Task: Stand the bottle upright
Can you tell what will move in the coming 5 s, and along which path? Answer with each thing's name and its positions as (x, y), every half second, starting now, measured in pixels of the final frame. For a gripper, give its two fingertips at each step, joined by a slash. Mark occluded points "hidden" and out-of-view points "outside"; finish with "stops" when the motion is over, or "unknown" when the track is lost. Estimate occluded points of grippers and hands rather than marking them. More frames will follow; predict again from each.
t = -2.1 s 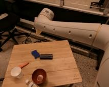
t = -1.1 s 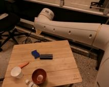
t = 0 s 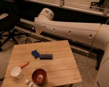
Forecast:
robot's right gripper: (36, 33)/(34, 19) (36, 33)/(30, 20) (38, 33)/(26, 24) (39, 34)/(25, 29) (40, 34)/(25, 30) (34, 35)/(18, 36) (35, 42)/(20, 48) (32, 56)/(16, 65) (32, 62)/(18, 72) (33, 65)/(20, 75) (33, 68)/(20, 79)

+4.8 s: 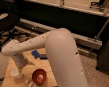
robot's right gripper: (33, 67)/(20, 77) (32, 70)/(20, 81) (32, 71)/(20, 82) (29, 72)/(16, 84) (26, 77)/outside (29, 79)/outside (29, 79)/outside (30, 79)/outside (31, 79)/outside (29, 80)/outside (30, 80)/outside

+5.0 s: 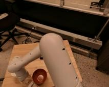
clear plastic bottle with white label: (33, 86) (33, 86) (33, 86) (33, 85) (31, 82) (29, 78) (29, 76) (30, 77) (30, 78) (29, 76) (27, 73)
robot's right gripper: (30, 80)/outside (30, 79)/outside (28, 80)/(23, 86) (28, 79)/(23, 85) (26, 73)/(21, 79) (24, 67)/(18, 72) (25, 64)/(19, 69) (25, 65)/(20, 71) (25, 66)/(20, 71) (24, 65)/(18, 71) (23, 63)/(17, 69)

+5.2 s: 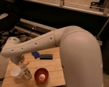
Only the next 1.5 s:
robot's right gripper: (22, 62)/(16, 68) (23, 62)/(17, 68) (26, 62)/(15, 72) (27, 63)/(14, 77)

